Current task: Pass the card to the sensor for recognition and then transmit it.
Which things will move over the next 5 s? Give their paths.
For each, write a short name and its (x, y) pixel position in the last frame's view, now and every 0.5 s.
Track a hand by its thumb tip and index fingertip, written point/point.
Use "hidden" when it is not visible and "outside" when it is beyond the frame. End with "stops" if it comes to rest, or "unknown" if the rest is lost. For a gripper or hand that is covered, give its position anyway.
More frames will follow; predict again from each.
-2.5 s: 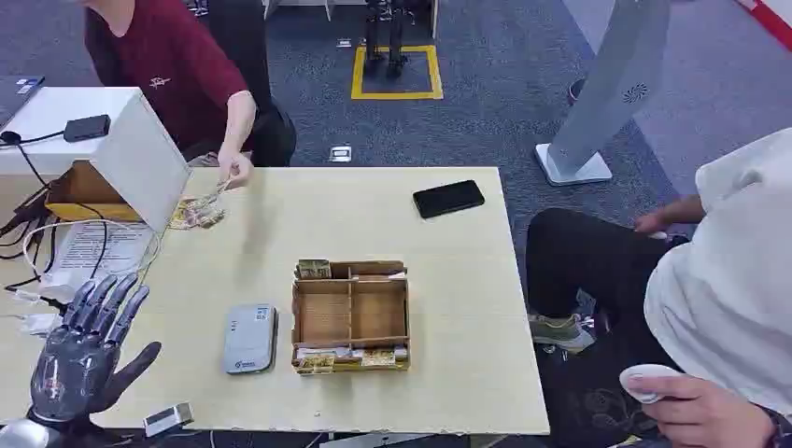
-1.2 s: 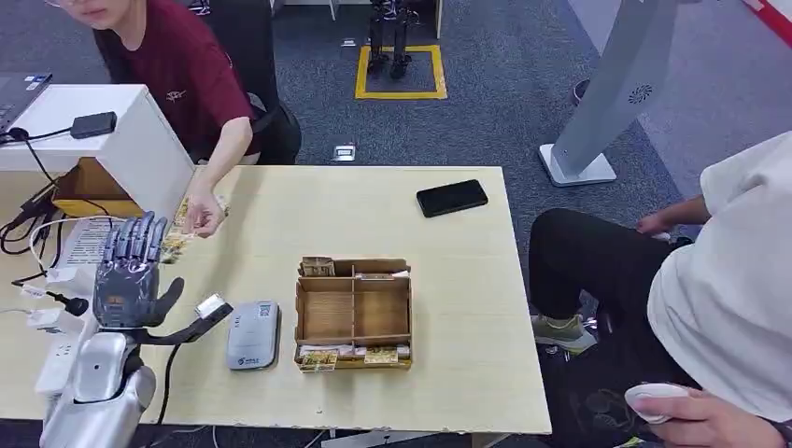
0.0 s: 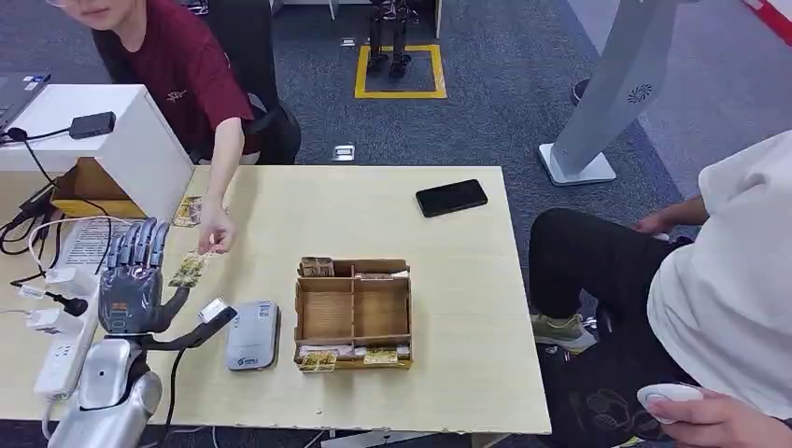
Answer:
gold patterned card: (189, 270) (171, 271) (165, 269) (173, 269) (184, 269) (210, 289) (219, 310) (221, 318) (225, 316) (230, 311) (234, 308)
white and grey computer mouse: (672, 402) (675, 404) (685, 405) (717, 401) (754, 397) (763, 404) (751, 407) (728, 391) (712, 384) (699, 384) (688, 387)
left robot hand: (186, 286)/(166, 224) (174, 285)/(161, 236) (165, 275)/(159, 255) (168, 270)/(163, 258) (175, 268)/(168, 256) (200, 287)/(195, 275) (207, 307)/(205, 295) (210, 315)/(207, 303) (213, 314)/(211, 303) (219, 309)/(215, 297) (223, 306)/(219, 294)
human hand (person in maroon shirt) on the left: (202, 251)/(213, 251) (187, 255)/(198, 255) (186, 262)/(191, 272) (186, 237)/(196, 252) (186, 203)/(204, 223) (189, 186)/(208, 213) (183, 191)/(203, 216) (185, 187)/(206, 203) (187, 189)/(208, 201) (187, 196)/(207, 211) (186, 199)/(204, 216)
human hand with watch (person in white shirt) on the right: (681, 387)/(648, 406) (683, 388)/(649, 407) (678, 385)/(657, 403) (694, 388)/(699, 394) (715, 394)/(751, 383) (721, 401)/(765, 387) (711, 404)/(753, 389) (690, 391)/(729, 375) (674, 384)/(711, 368) (663, 384)/(698, 368) (653, 387)/(685, 369)

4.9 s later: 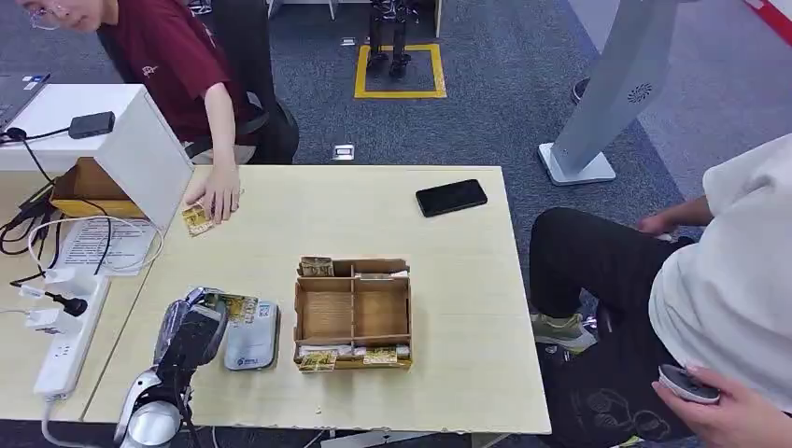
gold patterned card: (234, 307) (234, 311) (233, 317) (235, 321) (238, 326) (240, 330) (243, 330) (233, 308) (216, 272) (194, 229) (175, 195)
pile of gold cards: (209, 209) (210, 209) (213, 207) (208, 209) (198, 211) (193, 210) (195, 208) stops
white and grey computer mouse: (689, 385) (681, 393) (672, 398) (664, 402) (655, 406) (648, 412) (657, 400) (659, 376) (651, 353) (642, 332) (637, 331)
left robot hand: (223, 306)/(219, 293) (224, 310)/(221, 296) (224, 316)/(222, 304) (226, 319)/(223, 306) (229, 324)/(225, 311) (232, 327)/(227, 315) (234, 327)/(230, 315) (224, 305)/(218, 294) (206, 270)/(199, 261) (184, 227)/(175, 218) (165, 192)/(154, 183)
human hand (person in maroon shirt) on the left: (187, 202)/(207, 219) (185, 191)/(199, 207) (187, 198)/(208, 212) (187, 192)/(211, 208) (184, 189)/(195, 207) (180, 192)/(183, 210) (180, 196)/(186, 214) (186, 191)/(193, 208) (195, 180)/(201, 196) (202, 170)/(210, 183) (194, 166)/(208, 178)
human hand with watch (person in white shirt) on the right: (655, 385)/(687, 368) (648, 395)/(678, 375) (640, 399)/(667, 379) (633, 404)/(658, 383) (626, 409)/(649, 388) (622, 416)/(643, 394) (627, 402)/(654, 382) (625, 376)/(657, 358) (615, 353)/(649, 334) (604, 332)/(640, 312) (600, 331)/(633, 313)

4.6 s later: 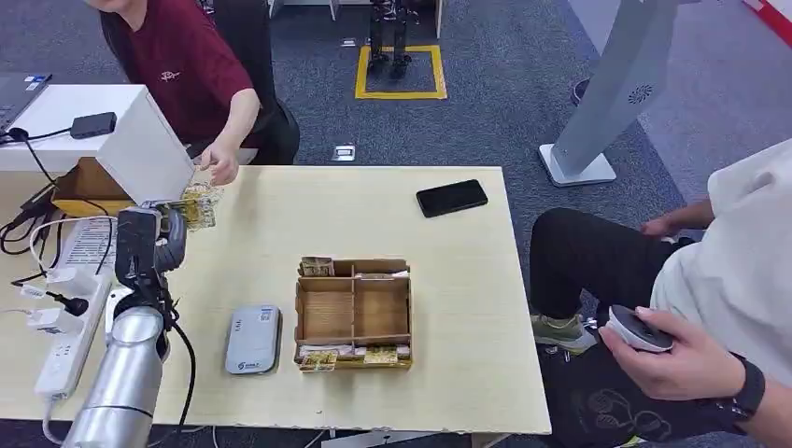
gold patterned card: (187, 214) (174, 195) (170, 192) (179, 188) (195, 195) (188, 205) (184, 207) (188, 202) (184, 211) (181, 215) (179, 218)
white and grey computer mouse: (640, 330) (638, 333) (649, 343) (711, 332) (782, 306) hidden (780, 295) (768, 282) (771, 279) (779, 277) hidden
left robot hand: (176, 213)/(167, 203) (165, 192)/(154, 184) (167, 192)/(149, 181) (176, 196)/(134, 171) (201, 236)/(142, 179) (226, 305)/(189, 226) (238, 351)/(224, 282) (277, 370)/(281, 305) (295, 368)/(306, 308) (300, 368)/(315, 309) (297, 367)/(309, 306)
human hand (person in maroon shirt) on the left: (202, 167)/(212, 181) (192, 169)/(205, 180) (186, 177)/(198, 186) (193, 177)/(204, 188) (197, 184)/(206, 197) (184, 188)/(193, 201) (178, 189)/(183, 200) (199, 185)/(206, 195) (185, 198)/(197, 210) (175, 204)/(193, 215) (172, 207)/(186, 217)
human hand with watch (person in white shirt) on the right: (601, 330)/(637, 309) (600, 333)/(633, 316) (611, 343)/(646, 325) (679, 344)/(698, 317) (761, 332)/(752, 301) outside (782, 295)/(761, 281) (768, 283)/(746, 266) (772, 280)/(749, 264) (780, 277)/(760, 262) outside

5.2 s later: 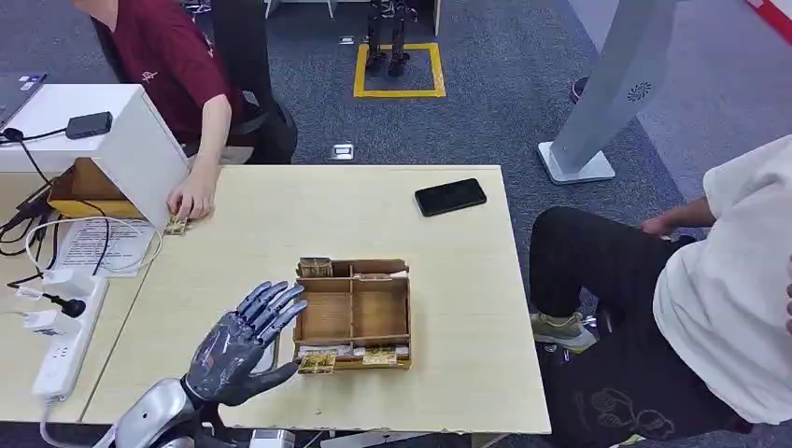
white and grey computer mouse: hidden hidden hidden hidden (783, 291) (773, 295) (758, 302) (748, 300) (739, 297) (730, 293) (715, 297)
left robot hand: (296, 365)/(306, 303) (298, 360)/(298, 296) (285, 380)/(282, 310) (275, 395)/(271, 323) (286, 394)/(290, 330) (298, 398)/(308, 337) (298, 399)/(311, 341) (305, 397)/(317, 338) (313, 393)/(325, 333) (322, 389)/(332, 328) (327, 390)/(337, 328)
human hand with watch (person in white shirt) on the right: outside outside outside outside (784, 290)/(766, 276) (774, 295)/(754, 281) (758, 299)/(735, 288) (748, 296)/(724, 285) (739, 292)/(714, 280) (730, 288)/(704, 275) (716, 293)/(689, 281)

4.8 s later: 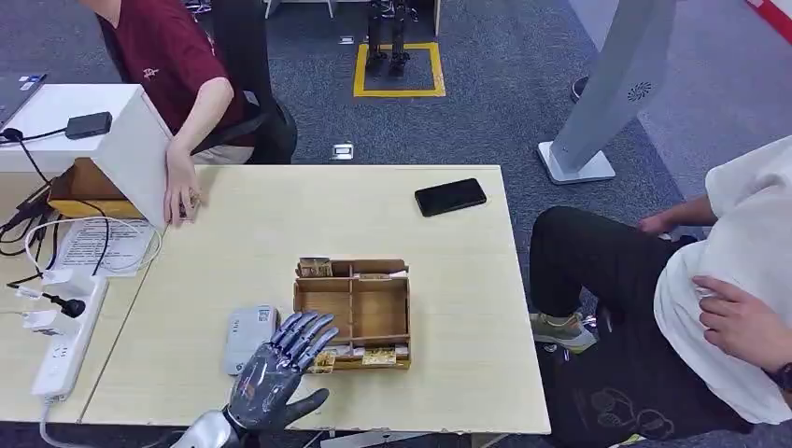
gold patterned card: (317, 361) (317, 361) (317, 361) (317, 361) (317, 360) (313, 354) (304, 342) (231, 280) (176, 234) (163, 221) (150, 207)
white and grey computer mouse: (719, 295) (709, 301) (705, 302) (705, 303) (707, 303) (708, 302) hidden (757, 283) (757, 297) (755, 321) (754, 344)
left robot hand: (327, 392)/(337, 330) (327, 387)/(337, 325) (323, 384)/(333, 323) (323, 380)/(334, 329) (319, 370)/(328, 342) (313, 356)/(319, 348) (305, 344)/(312, 335) (226, 282)/(234, 272) (168, 236)/(168, 215) (155, 222)/(142, 187) (142, 208)/(115, 158)
human hand (person in maroon shirt) on the left: (167, 205)/(174, 225) (167, 212)/(187, 218) (166, 210)/(186, 218) (165, 208)/(184, 218) (161, 204)/(184, 213) (164, 202)/(183, 211) (170, 204)/(182, 210) (189, 179)/(200, 188) (191, 170)/(200, 182) (176, 183)/(180, 194) (161, 195)/(161, 206)
human hand with watch (person in white shirt) on the right: (720, 291)/(693, 278) (710, 296)/(683, 286) (707, 297)/(679, 288) (706, 302)/(679, 297) (709, 302)/(682, 298) (710, 301)/(683, 296) outside (764, 271)/(730, 283) (763, 285)/(730, 298) (762, 308)/(729, 322) (761, 331)/(729, 345)

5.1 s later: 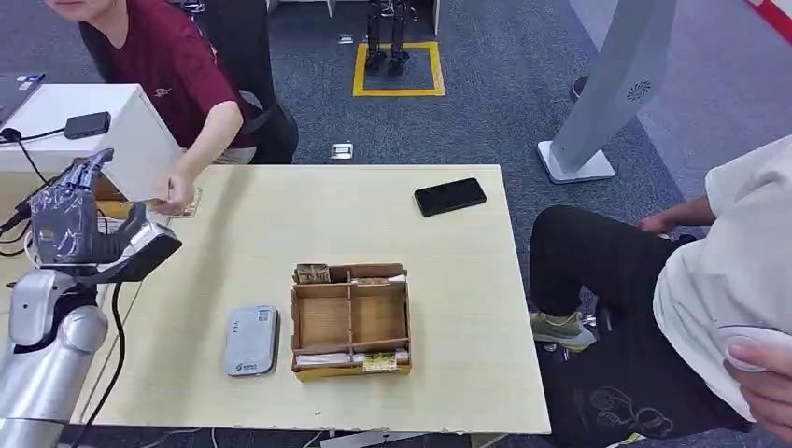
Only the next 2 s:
gold patterned card: (147, 204) (169, 206) (185, 208) stops
left robot hand: (140, 205)/(110, 152) (117, 217)/(65, 157) (99, 226)/(28, 161) outside outside
human hand (person in maroon shirt) on the left: (158, 198)/(157, 208) (171, 192)/(179, 201) (181, 187)/(195, 198) (178, 188)/(185, 207) (182, 183)/(183, 207)
human hand without watch (person in white shirt) on the right: (640, 224)/(647, 234) (633, 223)/(641, 233) (625, 223)/(634, 232) (616, 223)/(623, 233) (615, 229)/(622, 239)

